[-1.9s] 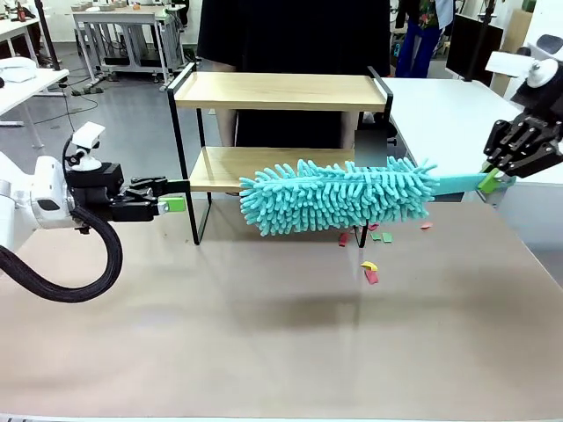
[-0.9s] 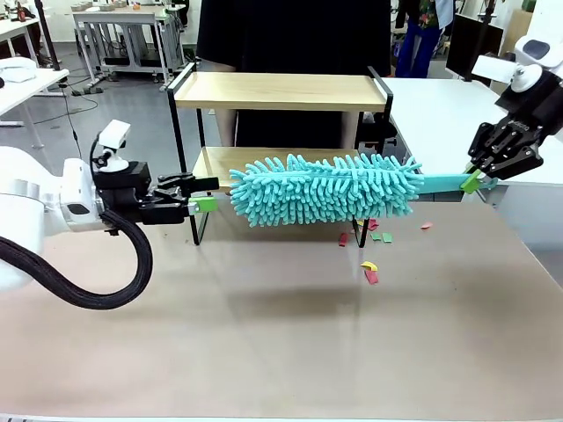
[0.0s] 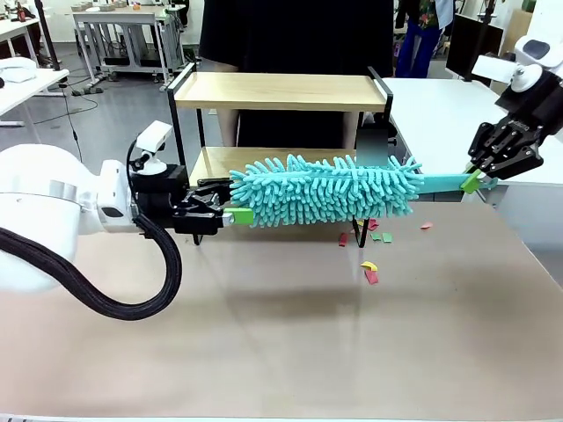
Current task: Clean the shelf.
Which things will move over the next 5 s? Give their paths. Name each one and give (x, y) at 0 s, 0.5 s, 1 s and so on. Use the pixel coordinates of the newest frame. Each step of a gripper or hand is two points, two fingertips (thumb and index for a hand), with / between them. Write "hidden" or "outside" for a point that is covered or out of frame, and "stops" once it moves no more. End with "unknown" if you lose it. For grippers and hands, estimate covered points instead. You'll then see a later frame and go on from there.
turquoise microfiber duster: (350, 188) (351, 189) (352, 190) (354, 193) (354, 196) (355, 197) (356, 199) (358, 202) (341, 161) (257, 60) (101, 1)
robot's left gripper: (256, 216)/(262, 191) (275, 213)/(280, 188) (287, 209)/(290, 190) (291, 207)/(292, 194) (292, 203)/(292, 198) (290, 203)/(291, 198) (291, 204)/(291, 199) (291, 204)/(291, 200) (287, 195)/(287, 190) (204, 50)/(202, 48) outside
robot's right gripper: (459, 187)/(463, 190) (460, 187)/(464, 190) (460, 187)/(464, 191) (461, 188)/(464, 191) (462, 189)/(466, 193) (460, 186)/(470, 195) (466, 149)/(487, 167) (543, 84)/(560, 100) (548, 84)/outside stops

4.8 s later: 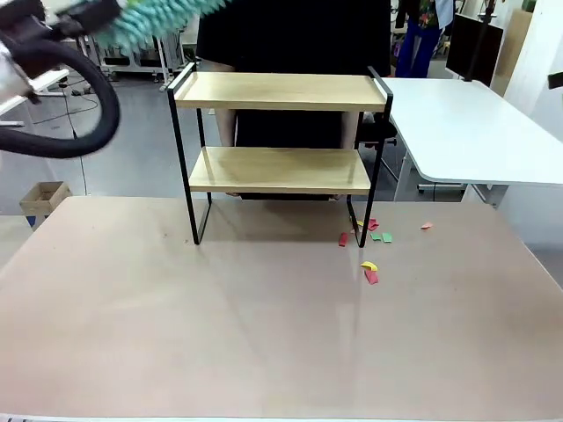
turquoise microfiber duster: (172, 2) (52, 8) (34, 32) (42, 63) (49, 95) (52, 102) (52, 102) (53, 102) (55, 102) (58, 103) (63, 104)
hand on the left: (235, 183)/(235, 194) (236, 183)/(236, 194) (237, 183)/(237, 194) (237, 183)/(237, 194) (237, 183)/(237, 194) (161, 156)/(170, 177) (74, 87)/(94, 128) (82, 61)/(106, 95) (94, 71)/(112, 93) (98, 74)/(113, 93) (101, 75)/(116, 93)
robot's left gripper: outside outside (3, 48)/outside (34, 106)/(27, 107) (28, 105)/(21, 106) (31, 108)/(23, 108) (31, 108)/(23, 108) (31, 107)/(23, 108) (40, 107)/(9, 110) (40, 105)/outside outside

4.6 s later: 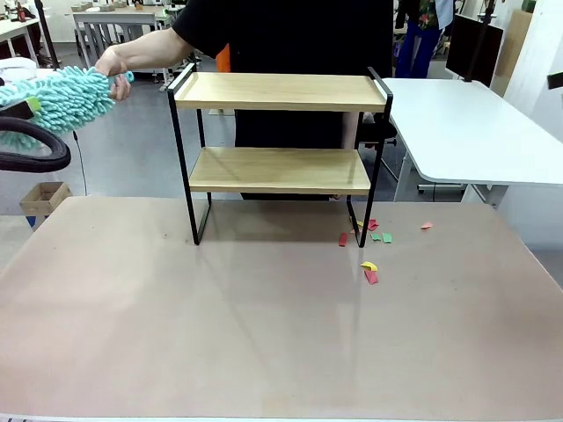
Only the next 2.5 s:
turquoise microfiber duster: (58, 103) (64, 105) (72, 103) (78, 105) (90, 115) (161, 149)
hand on the left: (99, 74)/(114, 93) (102, 75)/(117, 93) (112, 73)/(128, 94) (118, 75)/(134, 95) (121, 84)/(134, 102) (150, 113)/(157, 122)
robot's left gripper: (35, 99)/outside outside outside outside stops

